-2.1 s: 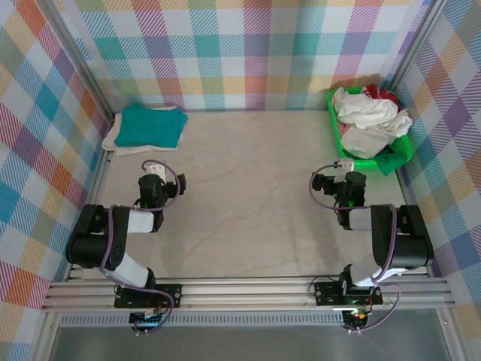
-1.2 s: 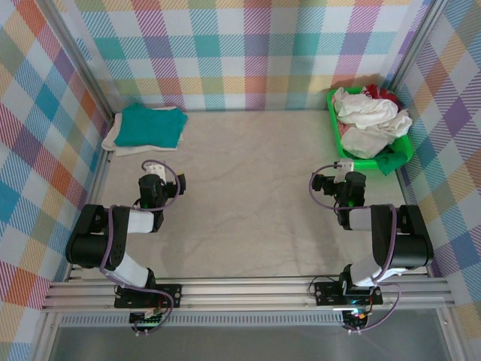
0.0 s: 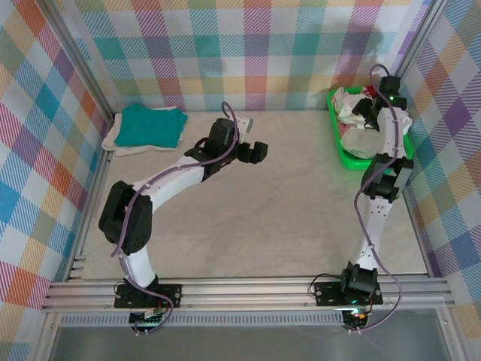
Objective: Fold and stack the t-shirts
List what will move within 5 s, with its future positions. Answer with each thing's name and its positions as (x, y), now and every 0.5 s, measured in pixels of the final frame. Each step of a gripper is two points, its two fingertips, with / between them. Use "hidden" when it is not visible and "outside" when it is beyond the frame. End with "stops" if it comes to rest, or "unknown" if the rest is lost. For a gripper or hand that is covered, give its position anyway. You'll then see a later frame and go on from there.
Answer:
white t-shirt with red print: (371, 122) (370, 118) (323, 114) (280, 129) (260, 155) (248, 171) (247, 171) (240, 168) (234, 167) stops
robot's left gripper: (241, 139)/(264, 147) (253, 131)/(273, 141) (256, 127)/(274, 141) (222, 133)/(241, 145) (213, 163)/(228, 169) (234, 173)/(246, 180) (241, 173)/(241, 173) (221, 139)/(221, 139) (189, 138)/(206, 137) (200, 179)/(216, 177) (207, 177)/(208, 177)
robot's right gripper: (359, 112)/(374, 123) (364, 113)/(364, 113) (340, 51)/(341, 51) (274, 68)/(274, 68) (287, 115)/(298, 118) (277, 137)/(288, 140) (277, 143)/(288, 146) (278, 148)/(289, 152) (278, 154)/(288, 157) (277, 165)/(288, 169) (270, 182)/(279, 187)

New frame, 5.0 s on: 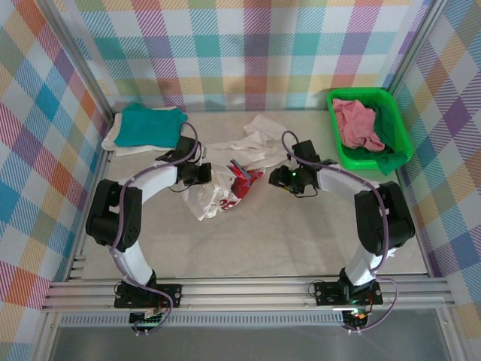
white t-shirt with red print: (233, 167) (228, 166) (225, 162) (252, 158) (255, 165) (256, 165) (256, 165) (256, 165) (250, 166) (228, 165) (223, 153)
robot's left gripper: (208, 177)/(208, 177) (191, 146)/(191, 146) (186, 136)/(187, 136) (190, 147)/(190, 147) (185, 156)/(186, 156) (184, 164)/(184, 164) (179, 164)/(179, 163) (179, 165)/(179, 165) (175, 167)/(175, 167) (136, 130)/(136, 130) (148, 42)/(149, 42)
robot's right gripper: (270, 182)/(280, 186) (227, 189)/(232, 191) (254, 142)/(255, 142) (252, 120)/(263, 120) (306, 179)/(321, 187) (306, 185)/(315, 194) (309, 182)/(313, 187) (307, 197)/(315, 206) (308, 187)/(309, 187) (320, 145)/(320, 145) (312, 84)/(313, 84)

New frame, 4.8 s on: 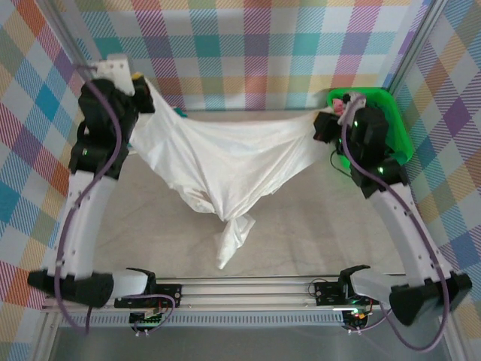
white t-shirt with red print: (223, 161) (224, 141) (224, 121) (237, 166) (236, 182) (235, 183) (235, 183) (236, 185) (242, 188) stops
robot's left gripper: (137, 77)/(137, 77) (158, 6)/(158, 6) (172, 18)/(172, 18) (195, 215)/(195, 216) (178, 216)/(193, 220) (179, 177)/(198, 178) (194, 147)/(209, 146) (207, 152)/(207, 152) (183, 156)/(183, 156) (197, 131)/(213, 129) (206, 150)/(207, 150)
robot's right gripper: (319, 114)/(320, 114) (307, 26)/(307, 26) (321, 60)/(322, 60) (313, 192)/(322, 196) (306, 168)/(317, 173) (267, 149)/(280, 153) (274, 160)/(287, 163) (279, 167)/(279, 168) (291, 170)/(300, 172) (289, 157)/(299, 160) (307, 160)/(322, 166)

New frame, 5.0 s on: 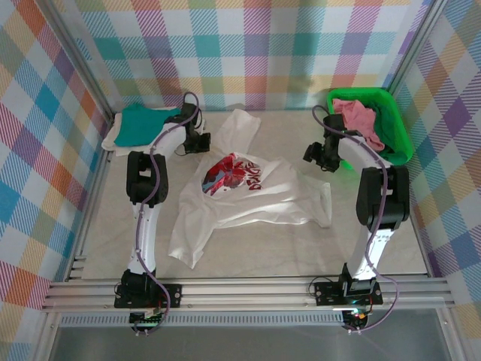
white t-shirt with red print: (243, 189) (243, 189) (244, 188) (244, 185) (239, 178) (234, 178) stops
robot's left gripper: (206, 150)/(207, 150) (206, 148)/(207, 148) (203, 147)/(213, 145) (204, 148)/(204, 148) (181, 139)/(181, 139) (181, 136)/(181, 136) stops
robot's right gripper: (307, 160)/(322, 166) (281, 158)/(292, 164) (282, 158)/(282, 158) (294, 139)/(294, 139) (297, 133)/(304, 135) (310, 145)/(319, 150) (300, 154)/(300, 154) (268, 157)/(269, 157) (259, 179)/(268, 179) (277, 159)/(285, 165) (272, 165)/(279, 172)

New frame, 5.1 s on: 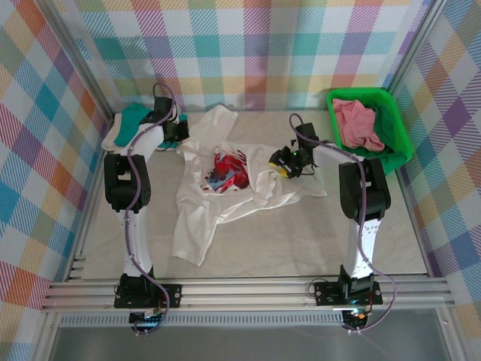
white t-shirt with red print: (234, 178) (234, 178) (234, 178) (235, 177) (238, 175) (239, 170) (240, 166) (240, 165) (240, 166) (239, 172) (237, 178)
robot's left gripper: (183, 134)/(183, 134) (185, 136)/(185, 136) (186, 137)/(186, 137) (186, 138)/(186, 138) (184, 132)/(185, 132) (185, 122)/(185, 122) (173, 118)/(187, 114) (205, 183)/(221, 184) (202, 206)/(205, 206) (187, 206)/(187, 206) (183, 207)/(184, 207)
robot's right gripper: (270, 164)/(278, 172) (271, 163)/(279, 170) (265, 167)/(272, 175) (269, 167)/(270, 168) (286, 127)/(286, 127) (307, 101)/(307, 101) (315, 87)/(325, 90) (298, 161)/(309, 164) (298, 165)/(299, 166) (311, 157)/(312, 157) (316, 169)/(324, 172)

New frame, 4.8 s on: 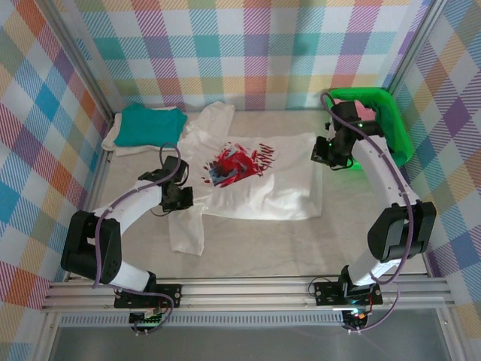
white t-shirt with red print: (238, 178) (237, 179) (237, 180) (237, 180) (237, 180) (237, 179) (237, 178) (241, 184) (244, 188) (244, 186) (248, 176)
robot's left gripper: (185, 204)/(185, 204) (182, 213)/(184, 213) (184, 215)/(185, 215) (181, 212)/(181, 212) (184, 213)/(184, 213) (184, 214)/(185, 214) (184, 213)/(185, 213) (181, 214)/(188, 212) (201, 154)/(201, 154) (200, 162)/(200, 162) (202, 162)/(202, 162)
robot's right gripper: (316, 159)/(321, 161) (311, 198)/(318, 202) (297, 207)/(298, 207) (310, 197)/(313, 199) (295, 204)/(302, 211) (294, 206)/(295, 206) (317, 208)/(317, 208) (323, 232)/(329, 238) (315, 185)/(315, 185) (306, 168)/(307, 168) (302, 139)/(303, 139)

